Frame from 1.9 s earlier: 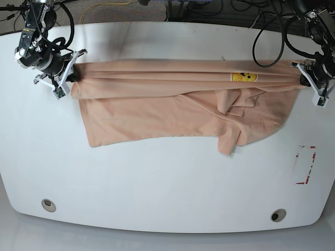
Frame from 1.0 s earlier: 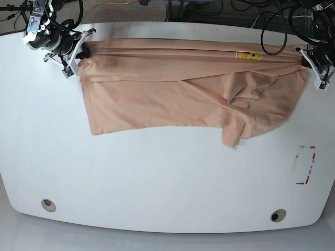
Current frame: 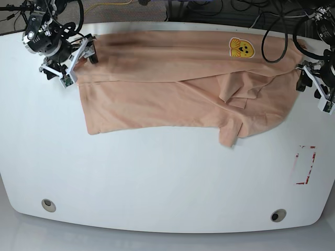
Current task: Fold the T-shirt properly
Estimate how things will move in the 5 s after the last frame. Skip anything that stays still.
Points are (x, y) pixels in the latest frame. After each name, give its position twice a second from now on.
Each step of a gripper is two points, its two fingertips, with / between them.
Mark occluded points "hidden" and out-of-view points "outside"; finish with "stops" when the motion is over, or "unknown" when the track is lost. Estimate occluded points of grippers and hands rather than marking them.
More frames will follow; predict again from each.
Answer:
peach T-shirt with yellow emoji print: (188, 82) (188, 82) (184, 86) (174, 96) (166, 104) (166, 104) (166, 104) (164, 106) (162, 108) (161, 107) (166, 106)
robot's left gripper: (314, 99)/(299, 93) (299, 68)/(293, 66) (292, 64)/(288, 62) (271, 86)/(267, 83) (275, 91)/(267, 87) (274, 99)/(266, 94) (270, 91)/(262, 87) (269, 97)/(261, 94) (271, 97)/(264, 93) (273, 95)/(266, 91) (274, 95)/(267, 91)
robot's right gripper: (96, 66)/(73, 77) (100, 73)/(93, 76) (91, 71)/(88, 72) (75, 87)/(73, 88) (71, 93)/(58, 98) (75, 80)/(58, 86) (75, 68)/(59, 73) (66, 68)/(51, 72) (54, 68)/(39, 73) (42, 72)/(27, 79) (47, 74)/(31, 81)

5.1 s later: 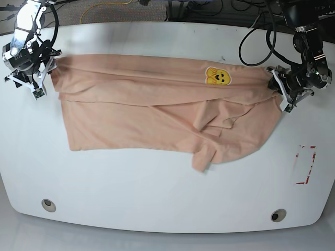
peach T-shirt with yellow emoji print: (167, 106) (183, 102) (183, 102) (183, 102) (183, 102) (183, 102) (183, 102) (183, 102) (183, 101) (183, 93) (181, 84)
robot's left gripper: (278, 93)/(271, 89) (286, 104)/(277, 100) (297, 109)/(288, 105) (291, 99)/(282, 95) (298, 82)/(290, 78) (301, 84)/(293, 80) (292, 91)/(283, 87) (284, 84)/(281, 83) (285, 77)/(282, 76) (286, 68)/(283, 67) (287, 56)/(285, 54)
robot's right gripper: (48, 74)/(32, 81) (59, 90)/(42, 95) (69, 90)/(52, 96) (75, 108)/(58, 114) (84, 127)/(68, 130) (83, 129)/(67, 131) (87, 98)/(69, 103) (86, 81)/(85, 81) (88, 79)/(88, 79) (88, 71)/(87, 71) (85, 56)/(84, 56)

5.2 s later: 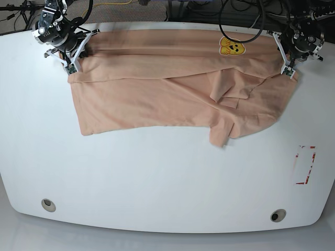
robot's left gripper: (290, 60)/(285, 57) (302, 84)/(291, 78) (280, 111)/(267, 105) (249, 118)/(236, 110) (230, 107)/(218, 100) (222, 92)/(211, 85) (216, 92)/(213, 89) (212, 97)/(209, 95) (213, 112)/(210, 110) (221, 103)/(207, 92) (214, 93)/(201, 83)
robot's right gripper: (83, 56)/(83, 56) (87, 60)/(68, 67) (103, 70)/(83, 79) (126, 68)/(108, 79) stops

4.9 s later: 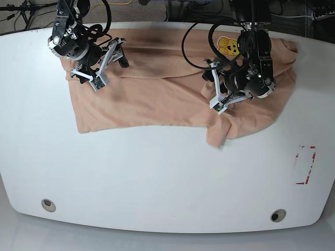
robot's left gripper: (216, 91)/(203, 81) (207, 90)/(205, 88) (210, 102)/(208, 100) (202, 115)/(200, 113) (209, 124)/(196, 113) (259, 124)/(245, 117) (277, 116)/(263, 110) (282, 108)/(268, 103) (298, 114)/(283, 110) (293, 122)/(276, 120) (291, 121)/(273, 118)
robot's right gripper: (126, 69)/(107, 79) (126, 68)/(107, 78) (126, 66)/(107, 77) (126, 66)/(107, 77) (126, 67)/(107, 77) (97, 101)/(76, 108) (81, 130)/(64, 132) (88, 130)/(73, 130) (94, 129)/(88, 129) (93, 127)/(92, 127) (93, 124)/(77, 126)

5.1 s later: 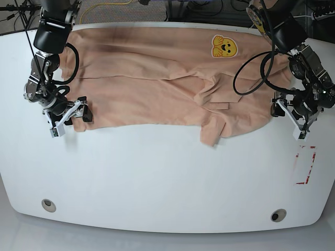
peach T-shirt with yellow emoji print: (173, 79) (173, 79) (173, 79) (173, 79) (173, 79) (174, 79) (175, 78) (178, 84) (181, 92) (180, 90) (181, 83)
robot's left gripper: (291, 120)/(274, 118) (291, 118)/(274, 115) (291, 118)/(274, 115) (291, 120)/(274, 117) (274, 125)/(258, 122) (267, 127)/(252, 125) (257, 124)/(256, 124) (264, 130)/(263, 130) (271, 146)/(270, 145) (273, 143)/(272, 142) (273, 124)/(272, 124)
robot's right gripper: (90, 123)/(74, 125) (87, 120)/(74, 122) (87, 129)/(75, 129) (82, 126)/(81, 126) (83, 123)/(82, 123) (87, 122)/(86, 122) (87, 121)/(86, 121) (85, 120)/(85, 120) (73, 129)/(72, 129) (64, 120)/(63, 120) (69, 99)/(68, 99)

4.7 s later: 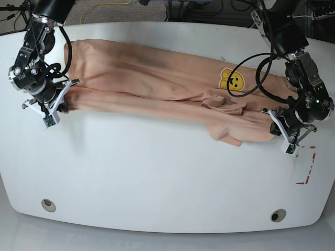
peach T-shirt with yellow emoji print: (180, 87) (182, 81) (185, 78) (189, 76) (192, 74) (192, 74) (193, 73) (192, 87) (187, 89) (184, 87) (184, 87)
robot's left gripper: (274, 137)/(273, 137) (275, 116)/(274, 116) (279, 107)/(278, 107) (288, 104)/(274, 99) (291, 129)/(275, 122) (281, 105)/(272, 101) (281, 86)/(274, 83) (277, 85)/(270, 82) (276, 87)/(267, 83) (284, 127)/(268, 123) (262, 131)/(248, 128)
robot's right gripper: (65, 112)/(64, 112) (70, 89)/(70, 89) (79, 72)/(78, 73) (87, 64)/(72, 70) (88, 82)/(72, 88) (95, 74)/(91, 76) (92, 60)/(90, 60) (87, 85)/(85, 85) (82, 91)/(80, 91) (79, 89)/(77, 90) (78, 89)/(77, 90)

